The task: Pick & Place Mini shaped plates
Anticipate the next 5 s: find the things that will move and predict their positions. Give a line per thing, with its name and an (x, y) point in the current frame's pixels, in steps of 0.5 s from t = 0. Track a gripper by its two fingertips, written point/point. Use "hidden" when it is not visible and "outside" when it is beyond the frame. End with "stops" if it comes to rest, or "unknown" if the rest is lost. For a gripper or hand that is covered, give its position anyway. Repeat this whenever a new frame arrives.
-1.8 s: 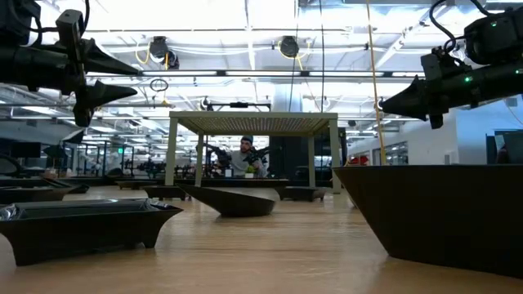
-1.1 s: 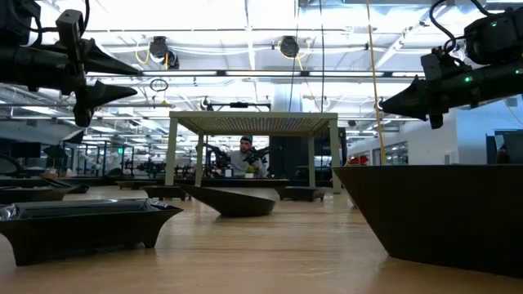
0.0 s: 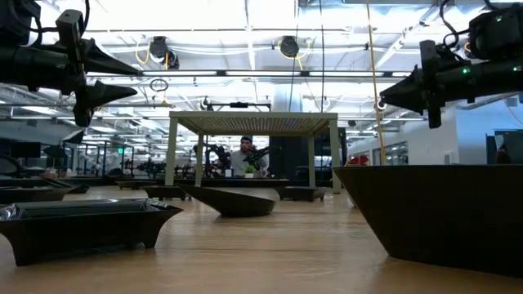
black square mini plate: hidden hidden hidden hidden hidden hidden hidden hidden (305, 92) (297, 106) (293, 109)
robot's right gripper: (381, 94)/(382, 99) (374, 100)/(378, 108) (396, 125)/(406, 128) (400, 161)/(407, 161) (397, 181)/(401, 177) (405, 183)/(406, 181) (412, 156)/(412, 156) (359, 75)/(359, 75) (300, 89)/(300, 89) (297, 106)/(297, 106) (287, 97)/(288, 98)

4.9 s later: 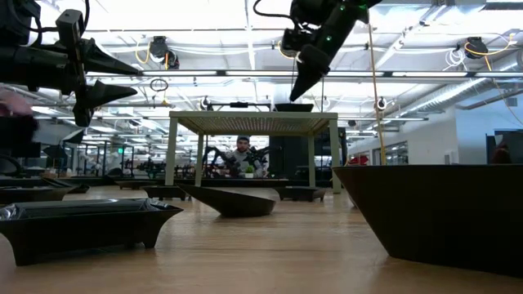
black square mini plate: hidden hidden hidden hidden hidden hidden hidden (342, 63) (314, 75) (294, 88) (293, 94)
robot's right gripper: (290, 100)/(291, 100) (296, 58)/(297, 62) (378, 40)/(379, 49) (406, 114)/(397, 119) (403, 165)/(393, 169) (401, 189)/(393, 188) (394, 185)/(394, 185) (371, 93)/(371, 93) (303, 64)/(303, 64) (292, 89)/(292, 89) (293, 90)/(293, 90)

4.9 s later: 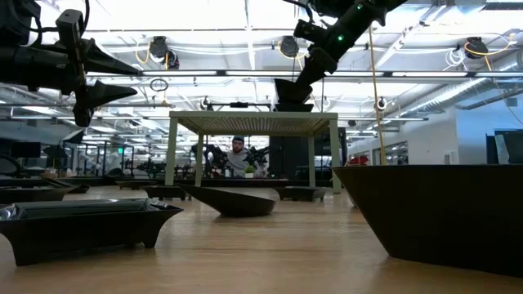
black square mini plate: (293, 91) (293, 103) (293, 108) stops
black square mini plate: hidden hidden hidden hidden hidden hidden (465, 126) (368, 53) (309, 55) (297, 79) (295, 89)
robot's right gripper: (293, 90)/(293, 90) (295, 76)/(296, 76) (387, 58)/(386, 64) outside outside outside (441, 140)/(441, 140) (343, 50)/(343, 50) (300, 61)/(300, 61) (292, 88)/(292, 88) (291, 87)/(291, 87)

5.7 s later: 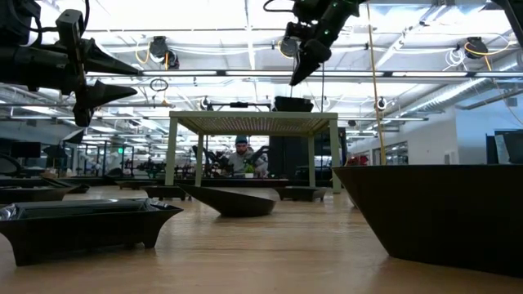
black square mini plate: (448, 214) (448, 214) (448, 214) (448, 214) (448, 214) (448, 214) (448, 214) (448, 214) (448, 214) (457, 211) (489, 206)
robot's right gripper: (292, 85)/(292, 84) (287, 95)/(287, 94) (287, 96)/(287, 94) (320, 54)/(321, 56) (361, 79)/(361, 85) (394, 92)/(389, 109) (386, 119)/(375, 136) (424, 118)/(402, 145) (437, 175)/(413, 196) (451, 195)/(427, 212) (457, 194)/(457, 195)

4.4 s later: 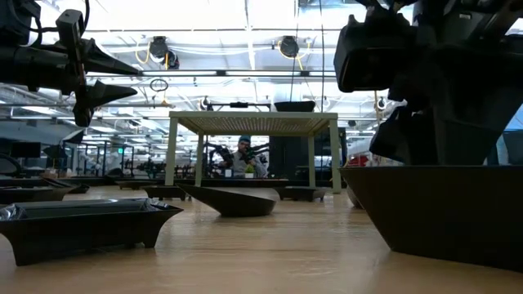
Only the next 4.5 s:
black square mini plate: (451, 212) (482, 207) (391, 74) (311, 29) (300, 44) (299, 62) (296, 77) (295, 92) (297, 102) (297, 102)
robot's right gripper: (452, 194)/(426, 213) (456, 201)/(454, 202) (360, 78)/(360, 78) (296, 38)/(296, 38) (301, 36)/(301, 36) (301, 73)/(301, 73) (294, 80)/(294, 80) (293, 84)/(293, 84) (291, 79)/(291, 80) (293, 99)/(294, 100)

